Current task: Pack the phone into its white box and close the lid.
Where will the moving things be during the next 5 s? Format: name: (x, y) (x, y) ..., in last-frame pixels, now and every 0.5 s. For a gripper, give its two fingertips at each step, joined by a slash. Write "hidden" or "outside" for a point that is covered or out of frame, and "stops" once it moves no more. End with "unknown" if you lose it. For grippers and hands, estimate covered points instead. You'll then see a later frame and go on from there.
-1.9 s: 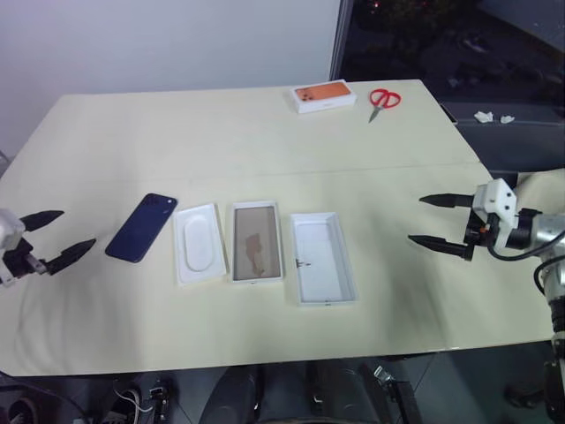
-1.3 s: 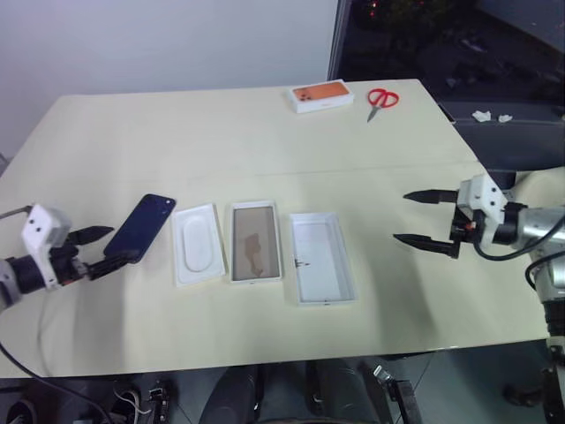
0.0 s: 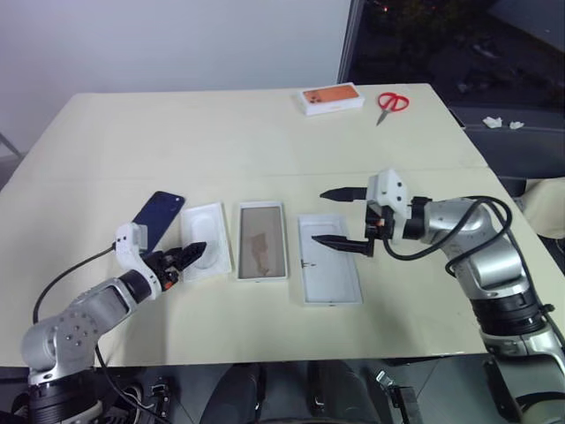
white insert tray: (206, 242) (206, 242) (206, 235) (212, 227) (257, 225) (263, 236) (264, 241) (263, 241) (260, 241) stops
left gripper: (207, 243)/(202, 252) (199, 250)/(196, 257) (194, 247)/(190, 252) (198, 237)/(196, 242) (242, 232)/(239, 238) (245, 232)/(241, 240) (221, 222)/(219, 231) (188, 220)/(200, 229) (190, 213)/(201, 222) stops
right gripper: (320, 195)/(311, 237) (320, 195)/(311, 237) (320, 194)/(312, 236) (321, 196)/(314, 239) (325, 206)/(319, 249) (324, 203)/(317, 245) (312, 205)/(304, 239) (272, 234)/(270, 239) (257, 246)/(256, 251) (253, 245)/(252, 249) (260, 195)/(254, 214)

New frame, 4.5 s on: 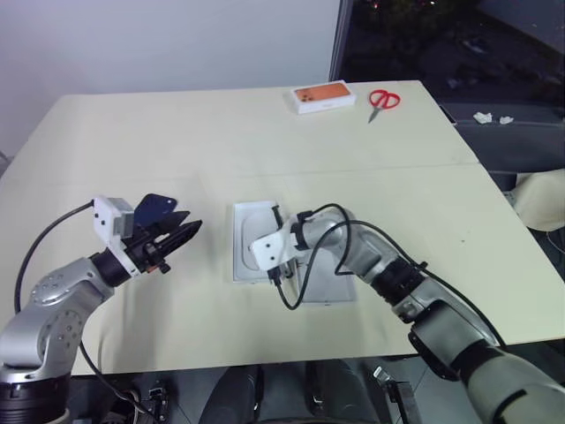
dark blue phone: (141, 227) (141, 227) (139, 228) (139, 228) (139, 228) (140, 229) (150, 235) (161, 242) (174, 240) (187, 239) (191, 239)
left gripper: (191, 212)/(202, 221) (190, 211)/(201, 221) (171, 210)/(187, 218) (149, 209)/(170, 215) (126, 208)/(153, 212) (116, 217)/(139, 214) (132, 235)/(151, 231) (142, 247)/(156, 240) (156, 244)/(168, 237) (169, 241)/(180, 234) (174, 241)/(186, 235)
right gripper: (253, 245)/(252, 249) (260, 195)/(254, 214) (249, 198)/(241, 220) (232, 206)/(228, 218) (215, 213)/(214, 216) (209, 214)/(208, 217) (214, 219)/(213, 223) (197, 242)/(196, 247) (202, 238)/(201, 243) (207, 234)/(206, 239) (211, 232)/(210, 238)

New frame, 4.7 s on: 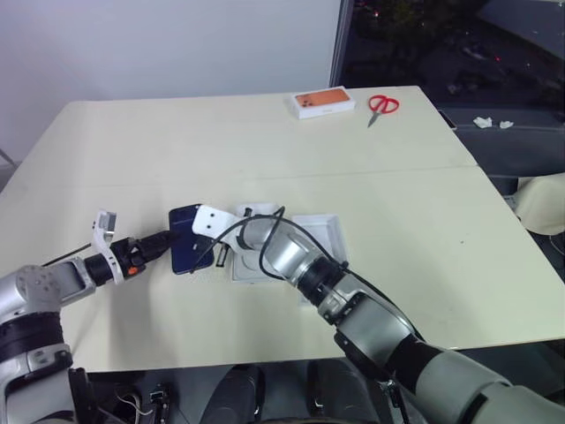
dark blue phone: (191, 238) (191, 239) (190, 237) (185, 242) (185, 242) (188, 234) (184, 234) (181, 237) (180, 239) (183, 237) (177, 229)
left gripper: (172, 240)/(182, 233) (176, 242)/(188, 236) (178, 239)/(190, 233) (169, 246)/(179, 240) (164, 245)/(174, 239) (181, 243)/(192, 236) (186, 241)/(197, 233) (184, 245)/(194, 238) (183, 253)/(192, 246) (187, 253)/(192, 247) (182, 247)/(187, 241)
right gripper: (209, 232)/(208, 238) (211, 232)/(211, 238) (210, 232)/(209, 238) (204, 238)/(203, 243) (204, 238)/(203, 243) (207, 237)/(206, 242) (205, 237)/(204, 243) (203, 238)/(202, 243) (203, 238)/(202, 243) (206, 236)/(205, 242) (213, 218)/(207, 232)

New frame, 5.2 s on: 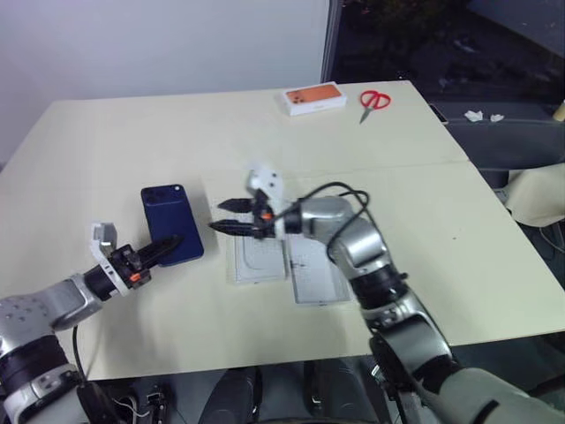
dark blue phone: (172, 224) (226, 222) (250, 231) (255, 236) (260, 238) stops
left gripper: (178, 243)/(183, 237) (227, 243)/(232, 236) (246, 250)/(252, 242) (243, 249)/(250, 239) (241, 248)/(249, 236) (242, 241)/(251, 232) (233, 231)/(241, 226) (228, 221)/(235, 216) (227, 230)/(234, 225) (226, 238)/(233, 234) (230, 244)/(235, 240)
right gripper: (217, 206)/(208, 225) (294, 201)/(288, 241) (315, 204)/(309, 245) (313, 201)/(306, 242) (311, 199)/(304, 240) (308, 201)/(302, 243) (304, 201)/(297, 241) (296, 205)/(288, 239) (291, 220)/(286, 241) (286, 234)/(283, 242) (286, 240)/(284, 243)

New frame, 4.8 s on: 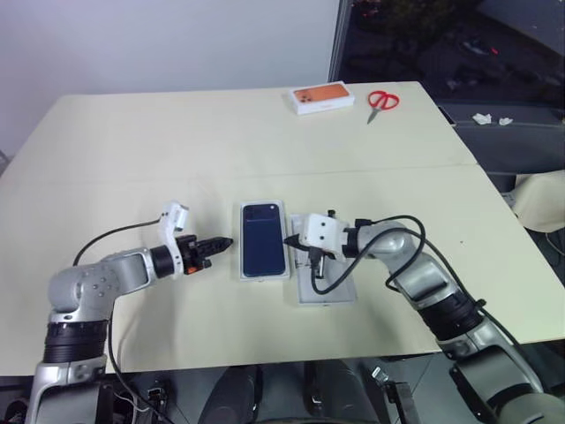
dark blue phone: (262, 239) (262, 239) (263, 239) (266, 239) (264, 239) (275, 240) (290, 242) stops
white insert tray: (262, 241) (262, 241) (263, 241) (266, 240) (264, 240) (275, 240) (290, 242) stops
white box base with brown interior: (263, 242) (263, 242) (264, 242) (266, 242) (264, 242) (275, 242) (290, 244) stops
white box lid: (323, 259) (322, 259) (323, 259) (328, 258) (330, 258) (350, 262) (372, 269) stops
left gripper: (228, 244)/(234, 239) (232, 245)/(237, 241) (234, 246)/(239, 242) (236, 246)/(240, 243) (236, 246)/(240, 243) (247, 248)/(252, 245) (262, 256)/(267, 253) (263, 249)/(267, 245) (262, 248)/(266, 244) (239, 237)/(251, 242) (219, 222)/(234, 243)
right gripper: (285, 239)/(283, 242) (287, 240)/(286, 243) (289, 241)/(289, 245) (293, 242)/(293, 246) (290, 243)/(290, 247) (301, 246)/(301, 250) (319, 248)/(319, 253) (317, 248)/(317, 253) (317, 247)/(316, 252) (324, 230)/(318, 248) (342, 225)/(324, 250)

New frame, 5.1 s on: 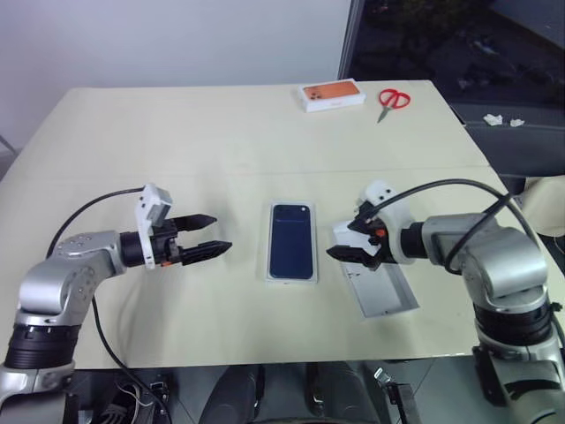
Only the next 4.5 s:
white box lid: (373, 268) (373, 268) (373, 268) (375, 267) (378, 256) (330, 187) (272, 180) (247, 210) (240, 231) (245, 230)
left gripper: (217, 219)/(232, 244) (221, 219)/(233, 249) (224, 218)/(237, 247) (224, 217)/(238, 246) (224, 217)/(238, 244) (210, 208)/(227, 233) (193, 202)/(210, 223) (188, 206)/(206, 226) (210, 221)/(227, 242) (231, 237)/(236, 240)
right gripper: (347, 226)/(326, 252) (345, 254)/(321, 273) (355, 260)/(327, 279) (353, 273)/(340, 282) (354, 271)/(349, 276) (317, 190)/(313, 194) (264, 176)/(261, 179) (240, 205)/(237, 208) (240, 219)/(231, 214) (283, 204)/(277, 198)

